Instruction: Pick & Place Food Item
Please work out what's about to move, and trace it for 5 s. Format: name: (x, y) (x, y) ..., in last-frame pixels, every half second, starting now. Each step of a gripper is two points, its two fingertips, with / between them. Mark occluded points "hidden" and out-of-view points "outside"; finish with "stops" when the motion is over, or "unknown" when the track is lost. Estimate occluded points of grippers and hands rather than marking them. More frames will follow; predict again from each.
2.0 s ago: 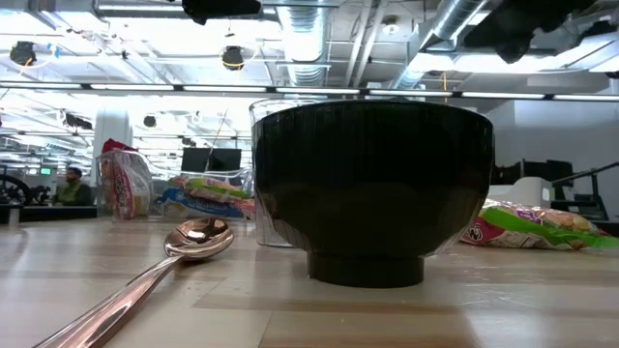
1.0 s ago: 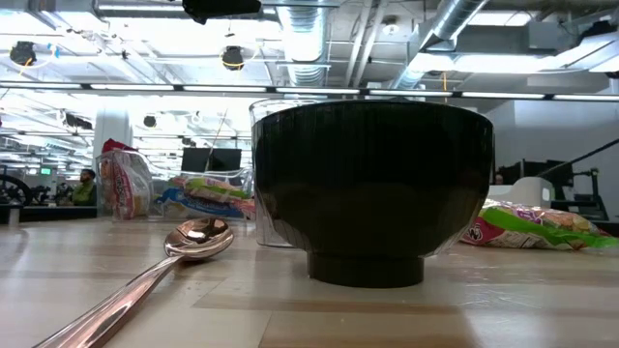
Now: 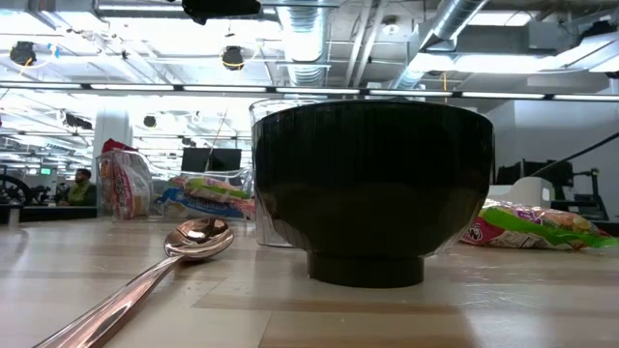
robot's right gripper: outside outside outside outside outside outside/(617, 100) outside outside outside/(616, 204) outside/(593, 209) outside

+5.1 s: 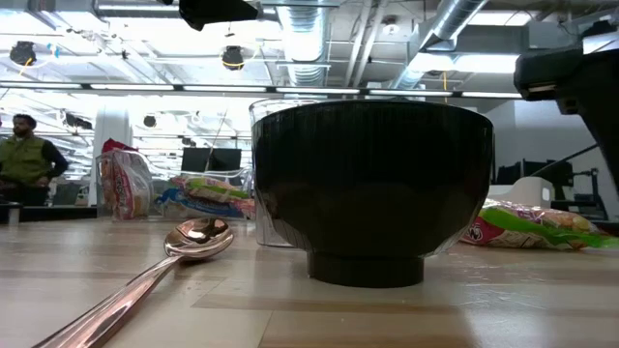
red food tin: hidden hidden (561, 10) hidden hidden hidden hidden hidden hidden (414, 2) (413, 1)
robot's left gripper: (256, 13)/outside (256, 13)/outside outside outside outside outside outside outside outside outside outside
robot's right gripper: outside outside outside/(607, 105) outside outside outside outside outside outside outside outside

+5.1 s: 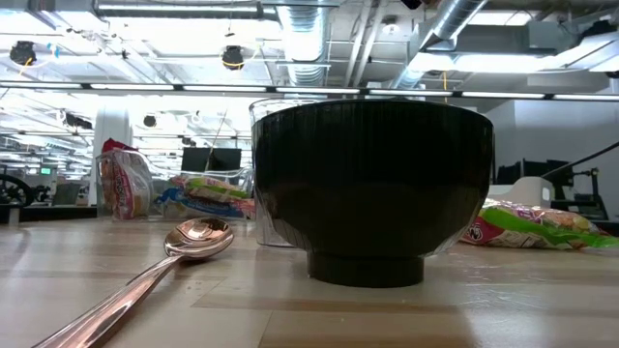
red food tin: (413, 1) (418, 2) (353, 3) (320, 55) hidden hidden hidden hidden hidden hidden hidden
robot's left gripper: outside outside outside (307, 39)/(313, 21) (309, 110)/(314, 100) (303, 144)/(308, 137) (304, 147)/(308, 139) (306, 145)/(314, 136) (314, 133)/(317, 126) (249, 46)/(228, 7) (119, 70)/(63, 15)

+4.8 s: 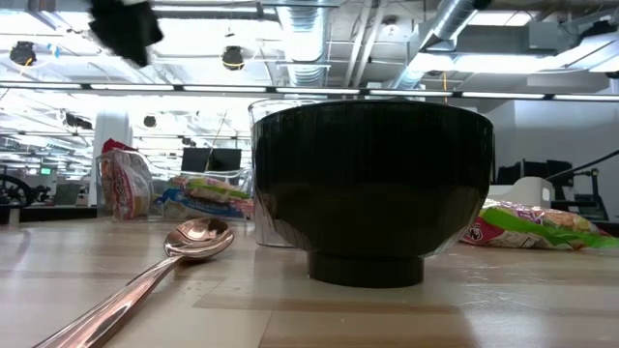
robot's left gripper: (151, 60)/(110, 4) (85, 148)/(47, 122) (126, 166)/(108, 123) (136, 164)/(122, 119) (158, 207)/(150, 170) (178, 218)/(166, 177) (198, 221)/(182, 174) (194, 225)/(181, 188) (202, 229)/(198, 210) (189, 234)/(184, 222) (181, 256)/(176, 246)
robot's right gripper: outside/(482, 6) outside outside outside stops

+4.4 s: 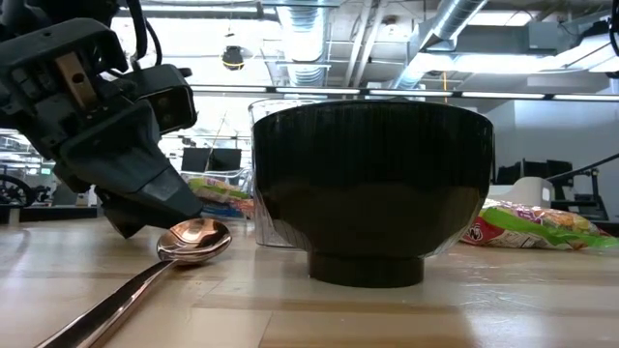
copper spoon: (135, 285) (131, 285) (127, 285) (123, 285) (117, 250) (112, 215) (119, 166) (158, 84) (192, 23) hidden (388, 4)
robot's left gripper: (194, 229)/(190, 217) (178, 250)/(172, 239) (184, 259)/(183, 258) (185, 259)/(185, 258) (184, 221)/(183, 220) (165, 138)/(165, 138) (173, 90)/(173, 90) (168, 29)/(168, 29) outside outside outside

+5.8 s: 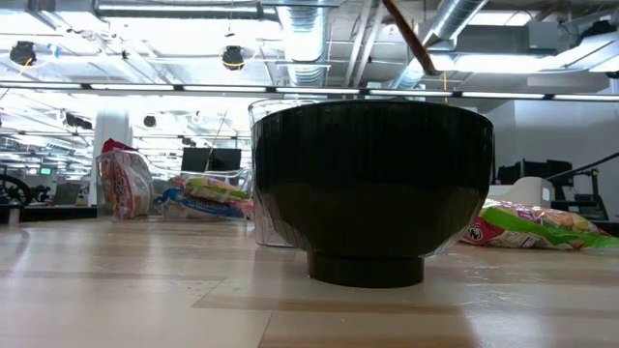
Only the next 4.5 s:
copper spoon: (395, 14) (416, 9) (432, 3) (433, 3) (434, 3) (434, 3) (433, 4) (441, 4) (467, 3) (473, 34)
robot's left gripper: outside outside outside outside outside outside outside outside outside/(331, 4) outside
robot's right gripper: outside outside outside outside outside outside outside outside outside (451, 32)/(451, 32)

